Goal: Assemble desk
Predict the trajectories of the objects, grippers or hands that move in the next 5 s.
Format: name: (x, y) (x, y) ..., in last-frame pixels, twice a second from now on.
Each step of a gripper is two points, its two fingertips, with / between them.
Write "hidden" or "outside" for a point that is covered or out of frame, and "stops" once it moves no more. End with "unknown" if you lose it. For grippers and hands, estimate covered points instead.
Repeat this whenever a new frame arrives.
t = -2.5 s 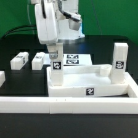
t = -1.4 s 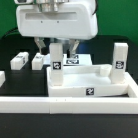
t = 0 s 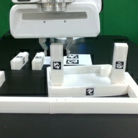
gripper: (51, 56)/(63, 56) (52, 55)/(61, 56) (57, 54)/(60, 57) (55, 54)/(61, 59) (49, 55)/(66, 59) (43, 55)/(68, 57) (43, 56)/(70, 55) (50, 56)/(66, 56) (52, 56)/(64, 56) (54, 55)/(63, 57) (56, 55)/(62, 58)

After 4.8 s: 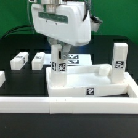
gripper: (56, 55)/(63, 58) (53, 53)/(68, 59) (49, 54)/(72, 58) (46, 57)/(73, 56) (46, 58)/(72, 55) (53, 57)/(65, 56) (53, 57)/(65, 56) (53, 56)/(64, 57) (55, 56)/(63, 58) (53, 55)/(65, 60) (47, 55)/(70, 59)

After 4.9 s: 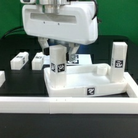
white desk leg: (58, 66) (58, 66) (58, 66) (58, 66) (57, 66) (56, 66) (55, 67) stops
white desk leg: (118, 62) (118, 62) (118, 62) (118, 62) (118, 63) (119, 66) (120, 68) (120, 69) stops
white desk top: (85, 81) (85, 81) (85, 81) (84, 81) (85, 81) (85, 83) (86, 84) stops
gripper: (48, 55)/(69, 59) (45, 57)/(72, 58) (45, 59)/(72, 57) (45, 60)/(70, 56) (52, 59)/(63, 57) (52, 58)/(63, 59) (49, 58)/(61, 59) (44, 53)/(69, 56) (68, 38)/(88, 40) (72, 40)/(92, 42) (73, 40)/(91, 43)

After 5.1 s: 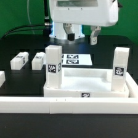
white desk leg: (54, 67) (54, 67) (54, 67) (54, 67) (54, 67) (54, 67) (54, 67) (54, 69) (52, 69) (48, 68) (52, 67)
white desk leg: (120, 69) (120, 69) (120, 69) (120, 69) (120, 69) (120, 69) (121, 70) (122, 71) (121, 72) (115, 68) (114, 64)
white desk top: (87, 85) (87, 85) (87, 85) (87, 85) (87, 85) (87, 85) (87, 85) (87, 87) (87, 87) (81, 83) (78, 79)
gripper: (73, 41)/(91, 44) (77, 45)/(93, 48) (82, 48)/(89, 53) (87, 49)/(88, 54) (78, 58)/(76, 65) (77, 66)/(76, 75) (79, 71)/(78, 82) (79, 75)/(79, 78) (79, 76)/(79, 77) (71, 69)/(71, 70) (65, 68)/(66, 69)

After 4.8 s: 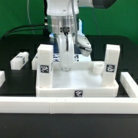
white desk leg: (45, 66) (61, 68) (72, 67) (89, 65) (103, 63) (112, 60) (115, 57) (113, 54) (107, 51) (100, 49) (96, 48)
white desk leg: (111, 66) (118, 61) (114, 56) (113, 53) (110, 50) (101, 47) (91, 46) (77, 46) (66, 46) (55, 47) (49, 49)
white desk top: (76, 79) (81, 78) (79, 76) (83, 75) (87, 74) (89, 72) (88, 71) (83, 70) (78, 70) (72, 71) (71, 73)
gripper: (66, 68)/(66, 69) (65, 68)/(66, 69) (59, 69)/(61, 70) (59, 69)/(60, 70) (65, 73)/(67, 73) (64, 73)/(66, 73) (64, 75)/(66, 75) (65, 76)/(67, 76) (69, 78)/(70, 78) (75, 80)/(75, 79) (75, 81)/(75, 80)

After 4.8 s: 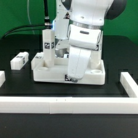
white desk leg: (96, 48) hidden hidden hidden hidden hidden hidden (114, 58) stops
white desk leg: (49, 47) (50, 50) (51, 53) (56, 58) (58, 58) stops
white desk top: (69, 71) (74, 75) (78, 79) (89, 85) (89, 87) stops
gripper: (75, 80)/(75, 80) (79, 88)/(79, 87) (82, 92)/(82, 91) (97, 99)/(97, 98) (99, 99)/(98, 97) (96, 89)/(93, 75) (82, 71)/(82, 61) (68, 68)/(69, 58) (61, 65)/(72, 58) (62, 62)/(78, 58) (39, 58)/(64, 56)

